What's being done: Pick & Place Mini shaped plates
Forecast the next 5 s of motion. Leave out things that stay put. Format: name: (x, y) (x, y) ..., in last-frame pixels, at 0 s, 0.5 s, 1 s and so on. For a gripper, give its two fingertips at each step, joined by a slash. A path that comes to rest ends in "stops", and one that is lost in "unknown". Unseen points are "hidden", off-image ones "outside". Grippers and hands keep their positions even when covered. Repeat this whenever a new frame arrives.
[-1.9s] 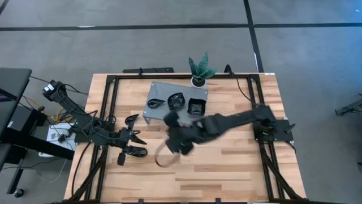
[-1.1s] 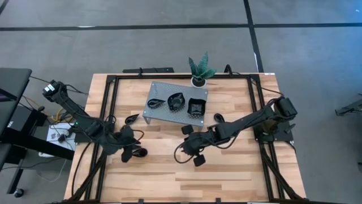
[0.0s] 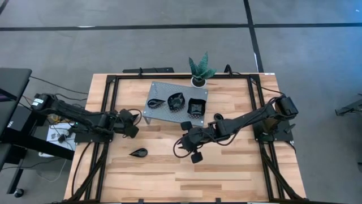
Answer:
black teardrop mini plate: (132, 119) (132, 119) (135, 124) (141, 116) (148, 108) (154, 101) (153, 100) (154, 100) (154, 103) (155, 105) (155, 106)
robot's left gripper: (132, 120)/(134, 122) (131, 122)/(133, 123) (137, 130)/(137, 130) (141, 147)/(141, 147) (153, 123)/(153, 123) (155, 108)/(155, 108) (153, 105)/(153, 105) (154, 104)/(154, 105) (155, 105)/(155, 108) (157, 104)/(158, 108) (157, 107)/(158, 110)

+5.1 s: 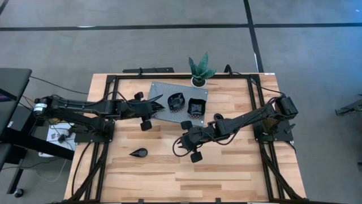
robot's left gripper: (156, 107)/(157, 111) (156, 107)/(156, 110) (157, 109)/(157, 109) (159, 108)/(159, 108) (160, 105)/(160, 108) (157, 146)/(156, 149) (144, 162)/(143, 165) (141, 148)/(141, 150) (138, 146)/(138, 149) (141, 148)/(141, 148) (152, 145)/(152, 145)
robot's right gripper: (178, 146)/(177, 144) (178, 146)/(177, 144) (178, 146)/(177, 144) (178, 146)/(177, 143) (178, 146)/(177, 143) (178, 144)/(177, 142) (177, 143)/(176, 141) (175, 143)/(174, 141) (176, 144)/(175, 141) (175, 144)/(174, 141) (170, 151)/(169, 148)

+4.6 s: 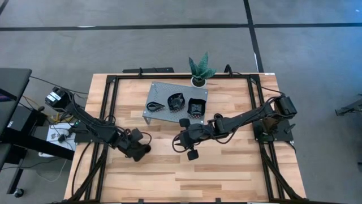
black teardrop mini plate: (143, 150) (145, 150) (147, 150) (148, 149) (148, 149) (150, 150) (160, 156) (171, 170) (171, 169) (171, 170) (172, 173)
robot's left gripper: (142, 146)/(142, 146) (152, 145)/(152, 145) (153, 145)/(153, 146) (153, 146)/(153, 146) (153, 145)/(153, 145) (153, 144)/(154, 145) (155, 146)/(155, 148) (157, 157)/(156, 159) (162, 163)/(161, 167) (164, 166)/(162, 171) (166, 170)/(163, 174)
robot's right gripper: (175, 144)/(174, 141) (167, 156)/(166, 154) (155, 162)/(153, 157) (156, 155)/(154, 151) (156, 151)/(156, 150) (156, 149)/(156, 149) (162, 157)/(162, 157) (180, 177)/(180, 177) (180, 172)/(180, 172) (177, 173)/(177, 173) (176, 174)/(176, 174)

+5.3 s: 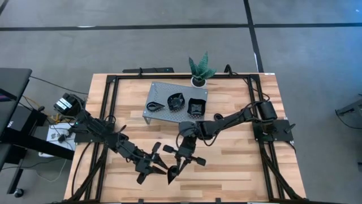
black teardrop mini plate: (172, 174) (171, 173) (170, 172) (168, 172) (167, 171) (163, 145) (156, 113) (153, 105) stops
robot's left gripper: (168, 170)/(166, 174) (167, 171)/(165, 175) (167, 171)/(165, 175) (164, 176)/(164, 176) (163, 178)/(163, 178) (166, 154)/(166, 155) (156, 110)/(156, 110) (155, 107)/(155, 108) (155, 107)/(155, 108) (155, 106)/(156, 109) (159, 133)/(158, 136)
robot's right gripper: (177, 176)/(177, 176) (177, 175)/(177, 175) (175, 174)/(174, 174) (171, 172)/(169, 171) (172, 171)/(168, 168) (180, 167)/(177, 163) (190, 178)/(188, 174) (190, 178)/(188, 173) (190, 178)/(188, 173) (189, 176)/(186, 171) (182, 168)/(180, 164)

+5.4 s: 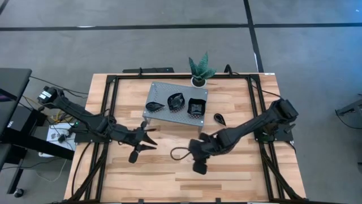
black teardrop mini plate: (219, 119) (219, 119) hidden hidden hidden hidden hidden (184, 149) (175, 150) (172, 151) (173, 149)
robot's left gripper: (157, 145)/(156, 149) (158, 144)/(158, 147) (159, 143)/(158, 147) (159, 143)/(158, 147) (159, 143)/(158, 147) (159, 143)/(158, 147) (161, 151)/(159, 155) (172, 153)/(171, 156) (172, 150)/(169, 156) (170, 151)/(168, 157) (169, 153)/(168, 154)
robot's right gripper: (190, 161)/(191, 157) (222, 139)/(224, 136) (219, 130)/(221, 127) (216, 125)/(218, 122) (220, 125)/(222, 122) (222, 129)/(222, 129) (202, 159)/(202, 159) (189, 150)/(189, 150) (184, 152)/(184, 152) (176, 153)/(176, 153) (175, 151)/(174, 150)

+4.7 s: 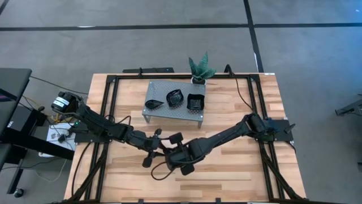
black teardrop mini plate: (171, 151) (175, 148) (179, 149) (179, 149) (177, 149) (174, 150) (170, 145) (159, 122) (154, 101) stops
robot's left gripper: (169, 152)/(168, 156) (168, 154)/(168, 154) (171, 151)/(169, 155) (177, 146)/(174, 151) (176, 147)/(175, 150) (175, 152)/(175, 152) (173, 155)/(173, 155) (160, 127)/(160, 127) (156, 105)/(156, 105) stops
robot's right gripper: (175, 153)/(175, 153) (174, 151)/(174, 148) (180, 156)/(180, 153) (184, 161)/(184, 158) (185, 162)/(184, 159) (185, 162)/(184, 159) (184, 162)/(184, 159) (183, 165)/(183, 162) stops

